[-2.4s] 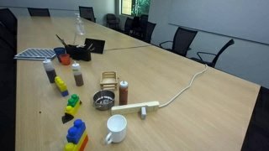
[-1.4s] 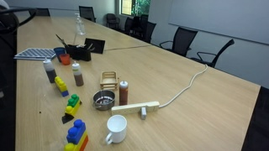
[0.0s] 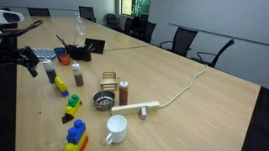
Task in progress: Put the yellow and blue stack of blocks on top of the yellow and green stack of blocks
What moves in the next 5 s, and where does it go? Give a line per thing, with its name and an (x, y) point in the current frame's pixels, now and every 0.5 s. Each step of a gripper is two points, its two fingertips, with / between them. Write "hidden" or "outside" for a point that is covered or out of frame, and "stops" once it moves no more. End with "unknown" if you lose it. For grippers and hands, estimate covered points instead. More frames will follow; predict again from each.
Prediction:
gripper: (35, 75)/(5, 79) (36, 74)/(7, 78) (40, 73)/(13, 78) (57, 74)/(36, 79) (59, 73)/(40, 78) (64, 73)/(46, 80) (68, 76)/(52, 83) (68, 83)/(52, 89) (66, 86)/(56, 90) (65, 87)/(59, 89) (62, 86)/(55, 88)

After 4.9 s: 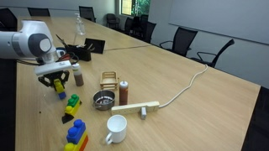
yellow and blue block stack: (60, 89) (62, 85) (63, 82) (67, 84) (71, 86) (71, 88) (68, 88) (67, 87) (67, 86) (68, 87) (69, 88)
gripper: (63, 88)/(57, 90) (61, 81)/(54, 82) (67, 82)/(59, 83) (67, 86)/(60, 87) (73, 86)/(66, 87) (73, 89)/(66, 89) (72, 89)/(65, 89) (68, 88)/(60, 88) (69, 86)/(62, 86) (71, 88)/(64, 88) (70, 90)/(63, 90)

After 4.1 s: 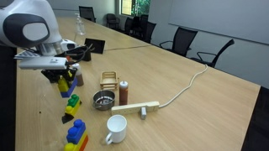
yellow and blue block stack: (68, 86) (68, 87) (69, 89) (70, 90) (70, 90) (71, 91) (71, 91) (72, 93) (72, 94) stops
gripper: (70, 87)/(62, 87) (71, 89)/(64, 89) (71, 89)/(64, 89) (72, 90)/(64, 90) (72, 91)/(65, 91) (72, 91)/(65, 91) (73, 92)/(66, 92) (72, 93)/(66, 93) (73, 94)/(66, 94) (74, 98)/(63, 98) (78, 88)/(60, 88)

